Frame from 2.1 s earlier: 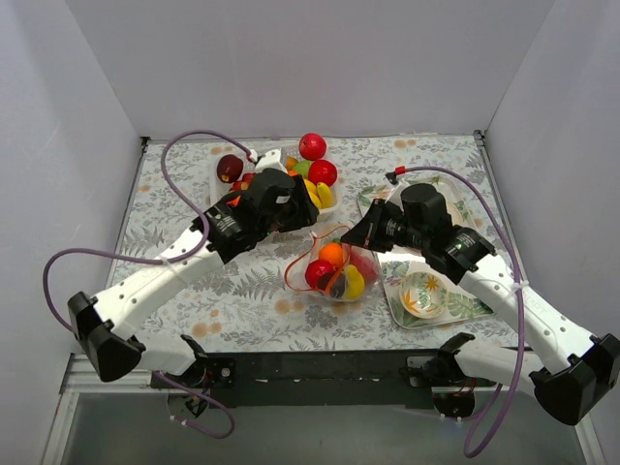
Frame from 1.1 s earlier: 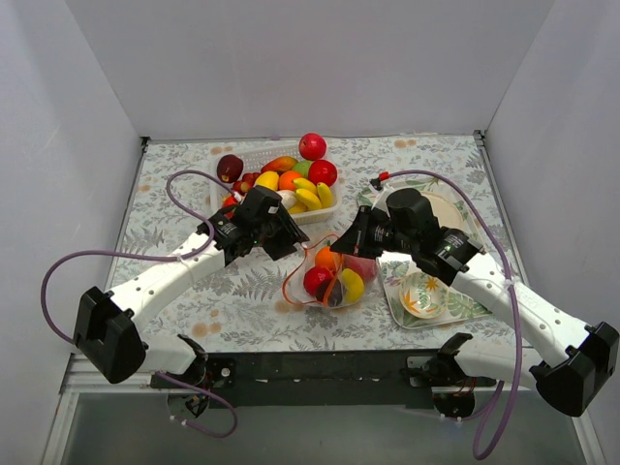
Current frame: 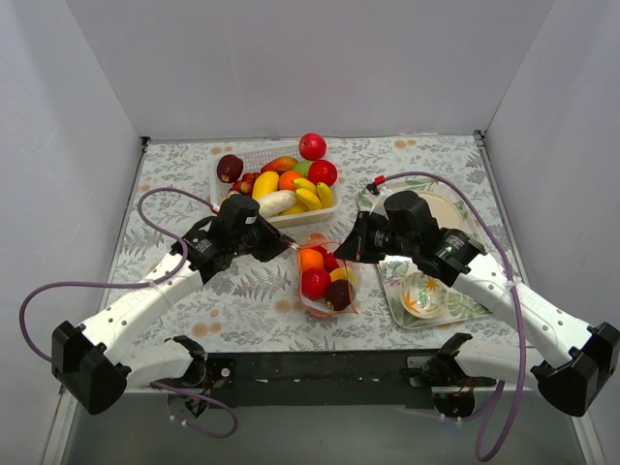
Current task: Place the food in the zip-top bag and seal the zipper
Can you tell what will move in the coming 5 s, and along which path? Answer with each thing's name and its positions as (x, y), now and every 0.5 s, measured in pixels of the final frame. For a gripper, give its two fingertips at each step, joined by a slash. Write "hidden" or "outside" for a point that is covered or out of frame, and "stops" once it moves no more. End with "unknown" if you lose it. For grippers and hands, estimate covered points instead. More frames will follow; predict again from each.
clear zip-top bag of fruit with orange zipper: (325, 276) (316, 274) (315, 274) (315, 272) (315, 272) (312, 269) (313, 277) stops
robot's left gripper: (294, 241)/(294, 241) (281, 242)/(281, 242) (281, 240)/(281, 240) (281, 239)/(281, 239) (281, 239)/(281, 239) (281, 238)/(281, 237) (255, 218)/(265, 205) (255, 243)/(261, 233) (266, 266)/(271, 254) (269, 269)/(275, 254) (278, 268)/(283, 257)
robot's right gripper: (335, 254)/(336, 254) (332, 265)/(346, 261) (330, 315)/(344, 303) (336, 314)/(350, 307) (331, 313)/(344, 307) (338, 297)/(338, 297) (340, 272)/(340, 272) (343, 278)/(343, 278) stops

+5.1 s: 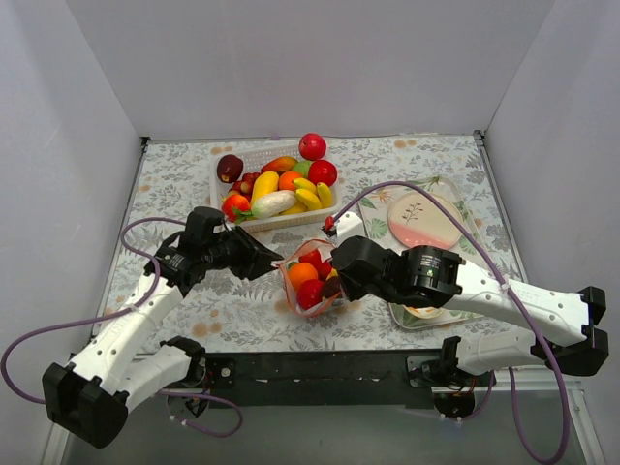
robot's left gripper: (281, 263)/(283, 259) (285, 255)/(285, 255) (284, 244)/(284, 244) (283, 245)/(283, 245) (283, 245)/(283, 245) (283, 245)/(283, 245) (281, 246)/(281, 246) (281, 246)/(281, 246) (279, 237)/(279, 237) (273, 227)/(273, 227) (267, 222)/(267, 222)
robot's right gripper: (341, 279)/(341, 279) (342, 288)/(353, 279) (289, 275)/(298, 260) (275, 258)/(282, 247) (272, 255)/(278, 246) (274, 255)/(278, 248) (278, 254)/(279, 253) (291, 265)/(292, 264) (304, 272)/(305, 271) (329, 286)/(330, 285) (353, 292)/(354, 291)

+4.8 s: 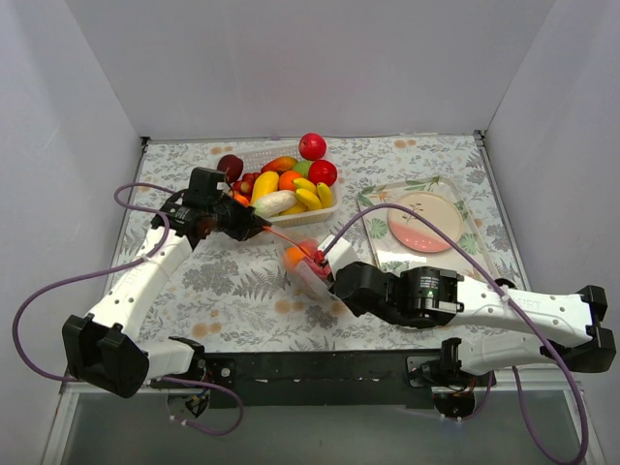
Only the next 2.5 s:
clear zip-top bag of fruit with orange zipper: (312, 267) (313, 266) (308, 265) (292, 270) (284, 282) (277, 294)
robot's left gripper: (270, 223)/(270, 223) (268, 223)/(268, 223) (269, 223)/(269, 223) (236, 231)/(253, 202) (231, 231)/(256, 213) (229, 221)/(254, 208)
robot's right gripper: (343, 290)/(344, 289) (355, 291)/(356, 290) (355, 291)/(356, 290) (305, 319)/(311, 310) (279, 321)/(300, 290) (336, 254)/(367, 237)

